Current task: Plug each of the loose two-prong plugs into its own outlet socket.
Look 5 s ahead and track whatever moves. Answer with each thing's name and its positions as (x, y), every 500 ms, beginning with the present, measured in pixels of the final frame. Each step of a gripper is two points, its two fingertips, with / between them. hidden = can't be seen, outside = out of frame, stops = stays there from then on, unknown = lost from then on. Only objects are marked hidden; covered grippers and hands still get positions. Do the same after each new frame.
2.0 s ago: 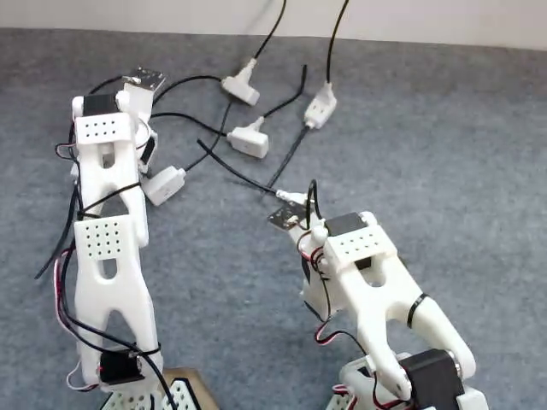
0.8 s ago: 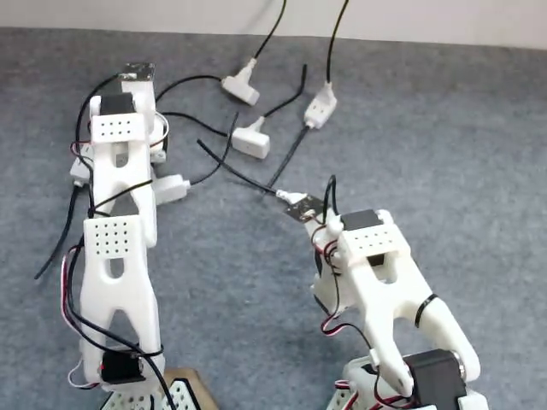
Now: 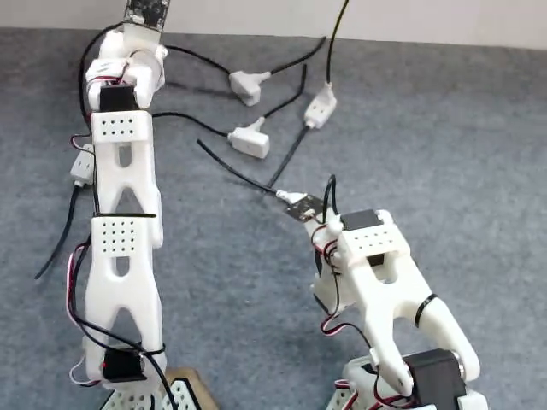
white outlet socket with black cord: (87, 164) (89, 164) (89, 164) (89, 164) (89, 164) (90, 164) (108, 169) (133, 176) (188, 206) (232, 280) (236, 292)
left gripper: (147, 98)/(130, 96) (96, 111)/(64, 113) (94, 193)/(62, 181) (108, 188)/(75, 173) (80, 184)/(44, 174) (97, 182)/(72, 171) (113, 186)/(92, 171) (135, 194)/(118, 174) (184, 227)/(172, 204) (221, 298)/(218, 272) (222, 312)/(220, 282)
right gripper: (315, 296)/(329, 285) (315, 296)/(329, 285) (315, 296)/(329, 285) (309, 296)/(323, 285) (309, 296)/(323, 285) (309, 297)/(324, 287) (309, 297)/(324, 287) (311, 298)/(325, 288) (320, 303)/(335, 294) (337, 314)/(351, 307) (338, 315)/(352, 307)

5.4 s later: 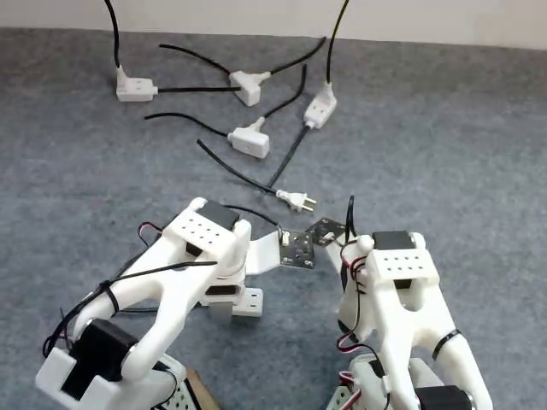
white two-prong plug with black cord: (295, 200) (295, 200) (295, 200) (295, 200) (293, 199) (292, 199) (290, 199) (286, 203) (281, 209) (276, 206) (262, 175)
left gripper: (222, 323)/(222, 290) (158, 249)/(132, 225) (120, 261)/(92, 240) (119, 285)/(90, 263) (117, 290)/(88, 268) (115, 291)/(86, 269) (113, 292)/(84, 270) (112, 294)/(84, 272) (112, 298)/(84, 277) (110, 296)/(83, 276) (111, 274)/(83, 257)
right gripper: (338, 315)/(353, 307) (332, 278)/(348, 265) (281, 229)/(300, 208) (271, 223)/(292, 198) (282, 213)/(296, 193) (282, 211)/(295, 192) (280, 213)/(292, 192) (277, 216)/(288, 195) (274, 219)/(285, 200) (270, 214)/(281, 196) (252, 181)/(267, 165)

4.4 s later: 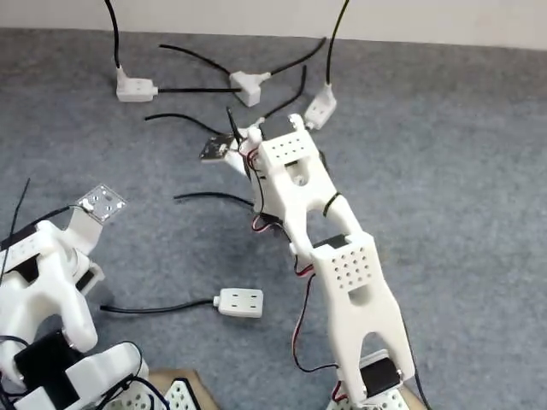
white two-prong plug with black cord: (278, 214) (270, 175) (227, 173) (250, 220) (264, 195) (269, 203) (261, 229) (267, 221) (284, 195) (303, 192) (333, 202)
left gripper: (111, 301)/(84, 280) (108, 277)/(80, 260) (125, 263)/(96, 248) (141, 231)/(111, 219) (171, 219)/(140, 203) (197, 202)/(166, 184) (214, 190)/(183, 178) (206, 192)/(175, 181) (159, 214)/(128, 205) (186, 222)/(157, 210) (258, 237)/(232, 217)
right gripper: (272, 222)/(282, 204) (261, 181)/(275, 166) (218, 179)/(233, 163) (238, 224)/(254, 210) (254, 199)/(270, 184) (260, 208)/(275, 193) (251, 232)/(267, 219) (258, 224)/(274, 211) (274, 196)/(292, 186) (294, 188)/(313, 189) (328, 193)/(343, 207)

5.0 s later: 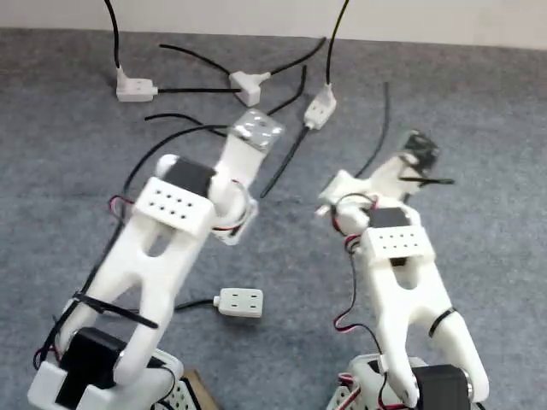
white two-prong plug with black cord: (333, 202) (362, 197) (354, 199) (342, 207) (336, 207) (334, 207) (331, 207) (326, 210) (313, 222) (288, 238) (264, 255)
left gripper: (258, 237)/(232, 217) (287, 248)/(260, 224) (328, 251)/(298, 220) (334, 221)/(296, 190) (328, 223)/(290, 193) (325, 228)/(288, 196) (320, 227)/(283, 195) (291, 207)/(254, 183) (232, 169)/(195, 159) (187, 177)/(144, 170) (141, 185)/(94, 180)
right gripper: (328, 193)/(343, 207) (358, 188)/(370, 203) (351, 189)/(363, 205) (338, 197)/(351, 212) (332, 198)/(345, 213) (330, 197)/(343, 212) (326, 197)/(340, 212) (320, 202)/(335, 212) (304, 218)/(322, 219) (279, 234)/(297, 233) (254, 250)/(272, 247)

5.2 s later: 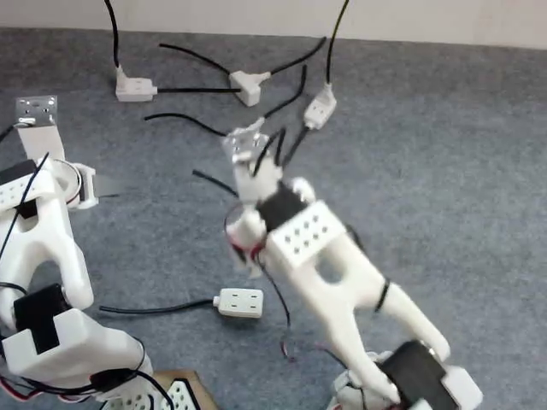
white outlet socket with black cord: (239, 302) (239, 302) (239, 302) (239, 302) (239, 302) (239, 303) (239, 290) (239, 277) (236, 264) (233, 252) (232, 249)
white two-prong plug with black cord: (254, 261) (278, 249) (301, 236) (301, 253) (304, 258) (318, 255) (321, 258) (323, 261) (301, 256) (279, 250) (261, 235)
left gripper: (123, 188)/(74, 184) (140, 221)/(99, 205) (157, 253)/(125, 226) (174, 328)/(159, 292) (200, 321)/(197, 287) (227, 319)/(224, 290) (228, 306)/(225, 278) (229, 293)/(226, 266) (191, 257)/(180, 233) (153, 221)/(134, 200) (120, 209)/(98, 190)
right gripper: (244, 256)/(262, 253) (267, 245)/(286, 241) (291, 233)/(310, 230) (291, 249)/(309, 245) (295, 254)/(313, 250) (309, 250)/(327, 248) (312, 253)/(330, 251) (315, 256)/(332, 254) (292, 251)/(310, 248) (269, 245)/(287, 242) (251, 231)/(269, 228)

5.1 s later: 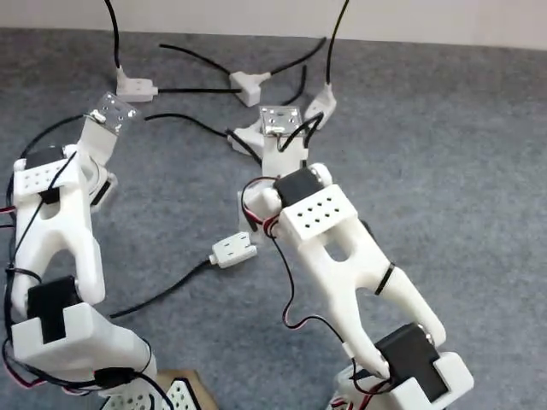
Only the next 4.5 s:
white two-prong plug with black cord: (258, 232) (240, 240) (242, 239) (244, 238) (245, 237) (250, 239) (251, 240) (253, 239) (251, 239) (243, 243)
left gripper: (117, 207)/(96, 188) (96, 203)/(75, 186) (96, 203)/(75, 186) (96, 203)/(75, 186) (96, 203)/(75, 186) (96, 203)/(75, 186) (96, 205)/(76, 187) (97, 206)/(76, 188) (96, 204)/(75, 187) (85, 192)/(65, 176)
right gripper: (249, 229)/(267, 225) (231, 237)/(249, 233) (232, 235)/(250, 232) (234, 234)/(252, 231) (236, 233)/(254, 230) (241, 237)/(259, 233) (242, 239)/(260, 234) (243, 239)/(261, 234) (241, 237)/(259, 233) (234, 242)/(252, 238)

